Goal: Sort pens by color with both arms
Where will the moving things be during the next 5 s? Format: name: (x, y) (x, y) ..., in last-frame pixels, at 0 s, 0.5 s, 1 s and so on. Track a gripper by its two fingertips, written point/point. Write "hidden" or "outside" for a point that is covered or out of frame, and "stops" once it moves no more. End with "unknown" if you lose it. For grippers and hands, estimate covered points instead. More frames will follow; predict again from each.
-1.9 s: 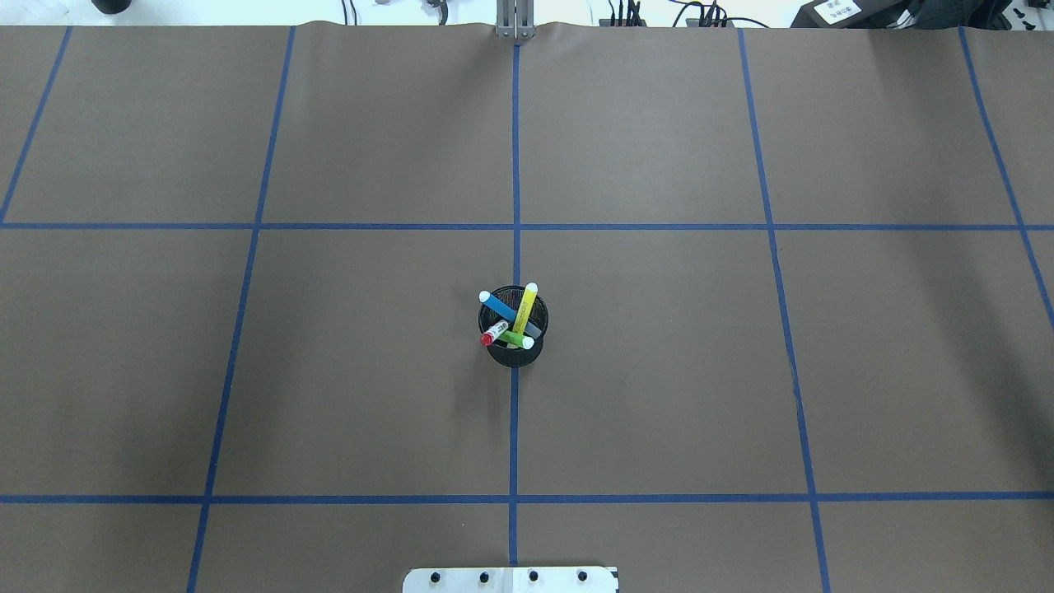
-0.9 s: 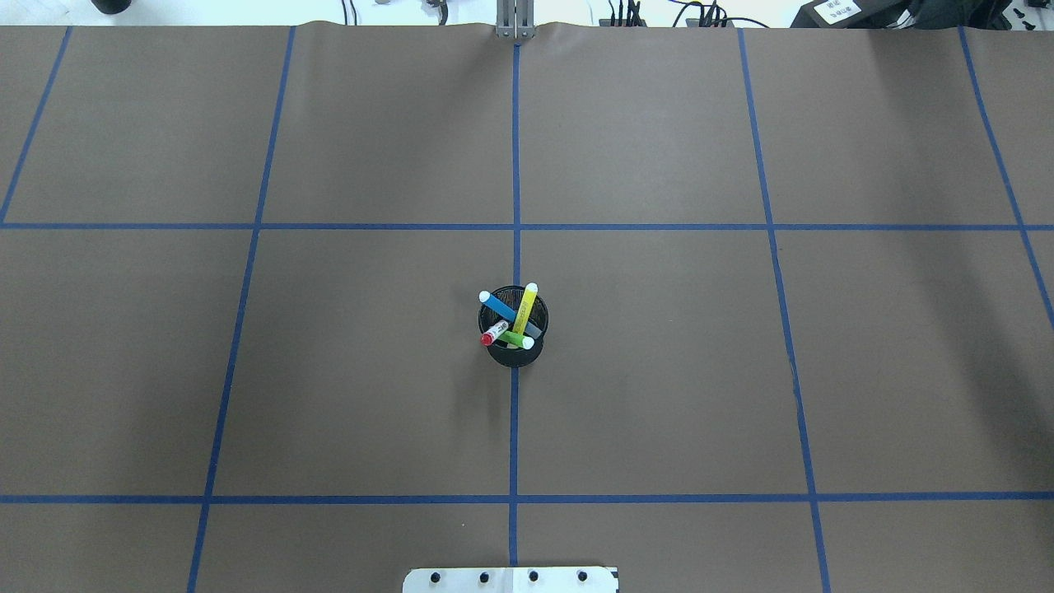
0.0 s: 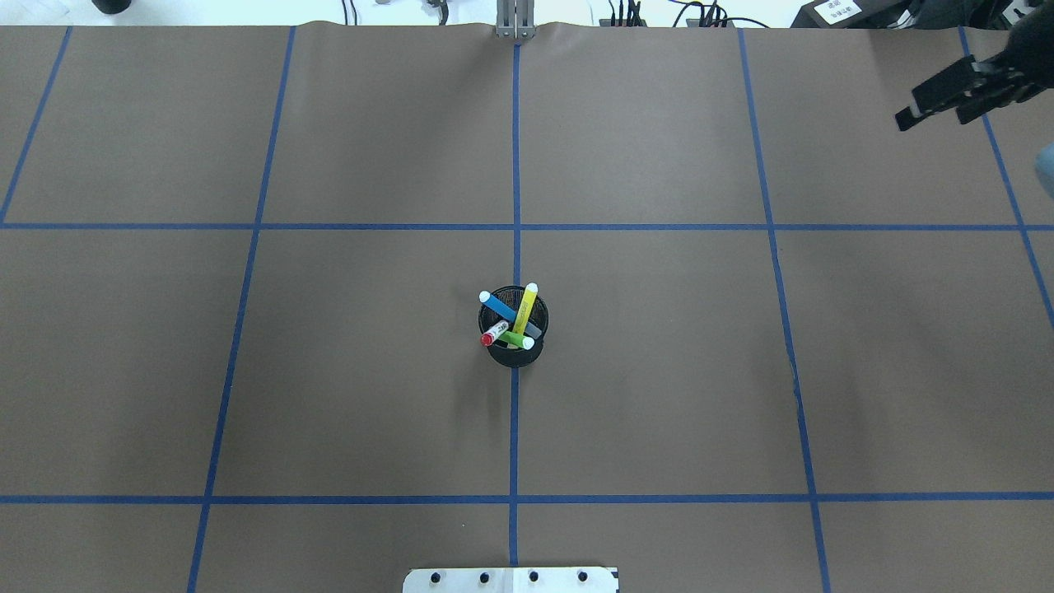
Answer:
blue pen: (511, 315) (511, 315) (511, 315) hidden hidden (511, 315) (511, 315) (511, 315) (511, 315) (511, 315) (503, 291)
robot's right gripper: (898, 124)/(954, 118) (708, 121)/(775, 131) (584, 153)/(660, 161) (462, 174)/(536, 177) (420, 229)/(484, 226) (449, 266)/(490, 257) (462, 289)/(499, 277) (473, 295)/(499, 286) (478, 298)/(501, 290) (481, 303)/(498, 297) (486, 300)/(498, 296)

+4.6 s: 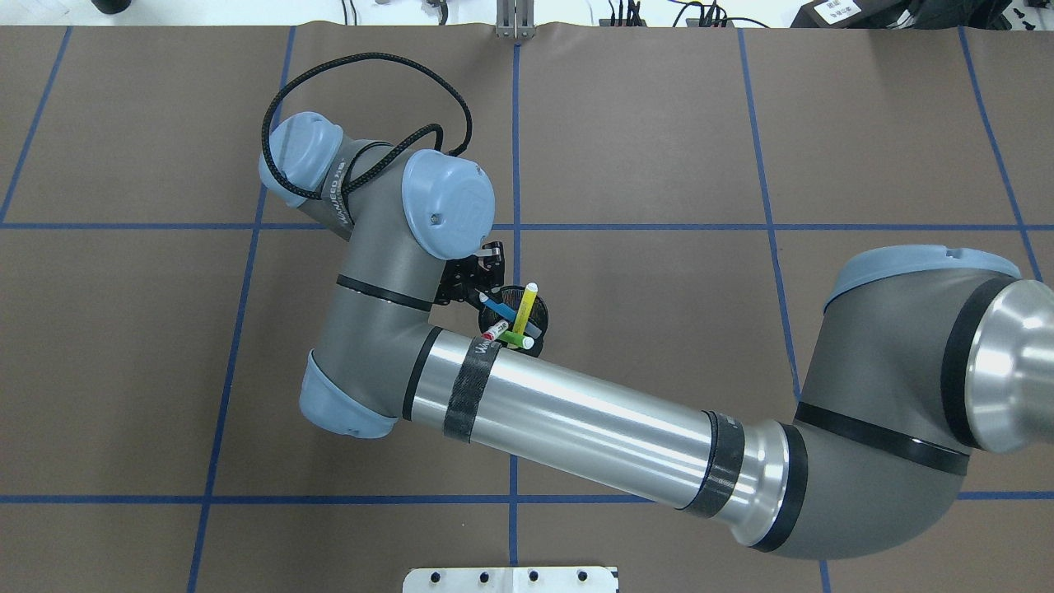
blue pen: (511, 315) (502, 287) (493, 259) (502, 183) hidden hidden hidden hidden hidden (622, 153) (622, 153)
robot's left gripper: outside outside outside outside outside outside outside outside outside outside/(9, 150) (66, 117)/(119, 120)
robot's right gripper: (483, 303)/(499, 298) (486, 299)/(497, 294) (476, 262)/(488, 258) (472, 163)/(487, 159) (515, 113)/(529, 109) (595, 104)/(607, 101) (626, 106)/(638, 104) (623, 126)/(636, 125) (611, 126)/(640, 124) (604, 125)/(660, 124) (636, 137)/(693, 141)

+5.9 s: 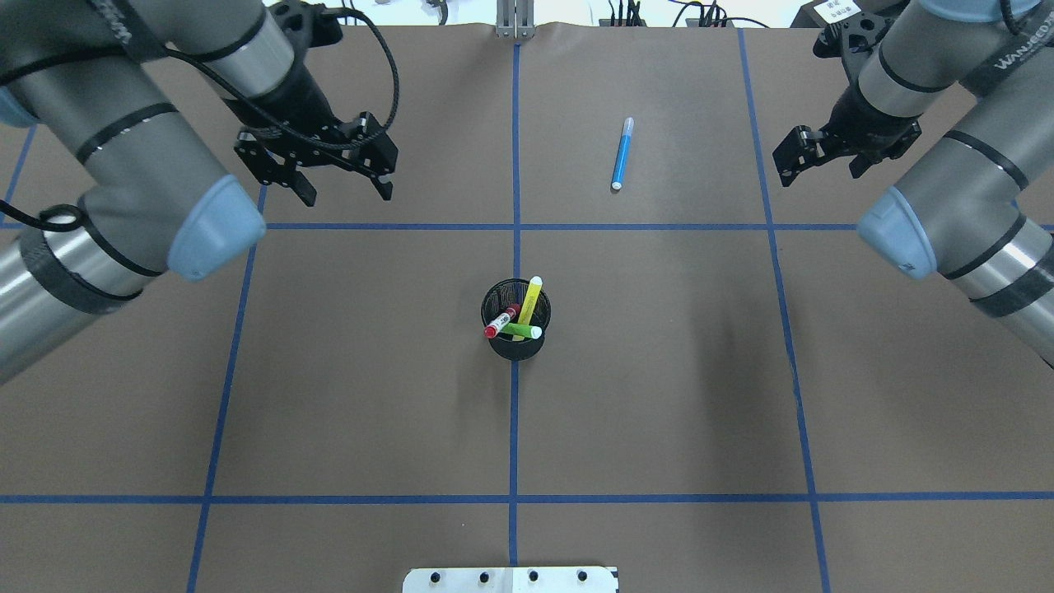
red and white marker: (501, 321) (501, 321) (501, 321) (501, 321) (501, 321) (501, 321) (501, 321) (502, 321) (504, 319) (512, 271) (520, 204)
robot's left gripper: (315, 199)/(384, 193) (411, 268)/(472, 269) (449, 318)/(493, 320) (471, 320)/(511, 322) (472, 325)/(508, 327) (475, 330)/(505, 332) (479, 336)/(505, 338) (487, 341)/(501, 342) (494, 338)/(508, 339) (490, 310)/(505, 311) (498, 245)/(513, 244)
robot's right gripper: (782, 180)/(846, 172) (805, 192)/(869, 182) stops

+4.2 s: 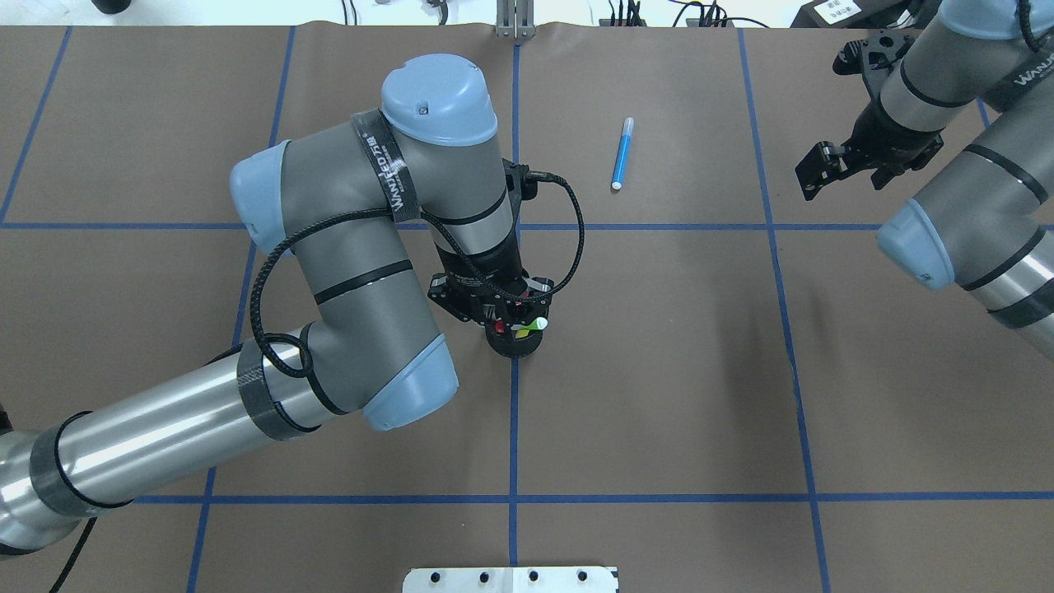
red and white marker: (506, 318) (514, 250) (523, 183) (527, 123) (546, 99) (566, 110) (586, 139) hidden (609, 160) (596, 160) (596, 160)
robot's left gripper: (496, 334)/(510, 335) (487, 295)/(502, 296) (504, 218)/(519, 217) (515, 157)/(528, 155) (537, 129)/(548, 127) (556, 137)/(567, 136) (574, 160)/(585, 160) (585, 167)/(598, 168) (571, 166)/(615, 167) (569, 154)/(628, 155) (498, 138)/(563, 140)
robot's right gripper: (807, 195)/(871, 185) (806, 194)/(870, 184) (805, 193)/(868, 183) (804, 192)/(867, 182) (803, 192)/(866, 182) (802, 192)/(865, 181) (802, 192)/(866, 182) (802, 192)/(866, 182) (797, 188)/(858, 177) (789, 180)/(851, 172) (756, 179)/(820, 178)

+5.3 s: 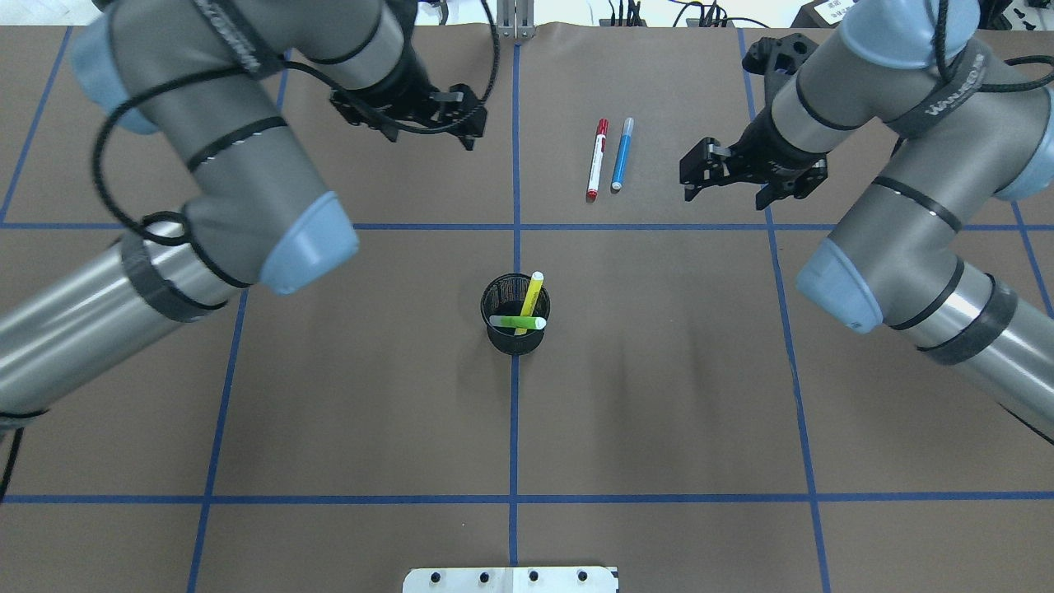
green pen: (517, 321) (517, 321) (517, 321) (517, 321) (516, 321) (515, 320) (514, 320) (513, 295) (511, 260) (524, 231) hidden
yellow pen: (529, 303) (529, 303) (529, 303) (529, 303) (528, 301) (527, 299) (526, 296) (516, 294) (503, 293) stops
robot's left gripper: (402, 134)/(471, 141) (252, 137)/(319, 157) (227, 144)/(292, 166) stops
robot's right gripper: (691, 194)/(756, 202) (581, 238)/(648, 255) (517, 299)/(578, 311) (512, 321)/(555, 328) (519, 317)/(552, 321) (521, 316)/(548, 319) (525, 317)/(538, 319) (516, 308)/(529, 310) (522, 259)/(536, 261) (546, 203)/(560, 207) (554, 142)/(568, 145)

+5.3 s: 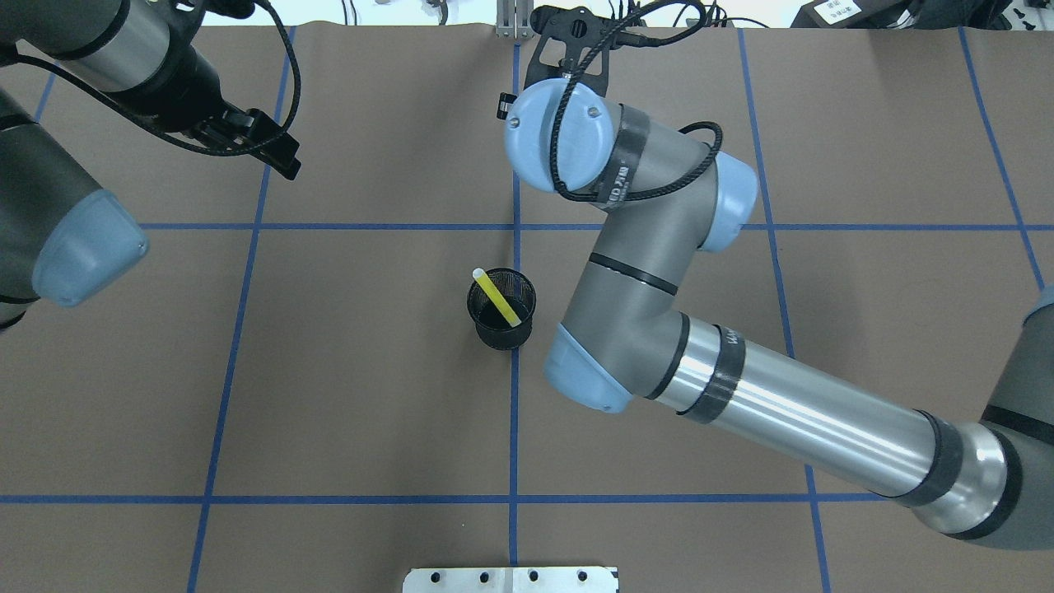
robot's left gripper: (229, 150)/(293, 172) (228, 151)/(292, 173) (233, 157)/(296, 179) (233, 158)/(296, 179) (233, 158)/(297, 179) (244, 158)/(311, 172) (315, 181)/(385, 182) (392, 212)/(456, 200) (428, 247)/(487, 236) (459, 266)/(494, 260) (468, 274)/(494, 270)
robot's right gripper: (552, 113)/(565, 116) (552, 106)/(564, 108) (555, 119)/(567, 121) (551, 122)/(565, 125) (536, 116)/(579, 125) (540, 114)/(597, 128) (592, 129)/(653, 138) (649, 159)/(716, 161) (676, 179)/(747, 175) stops

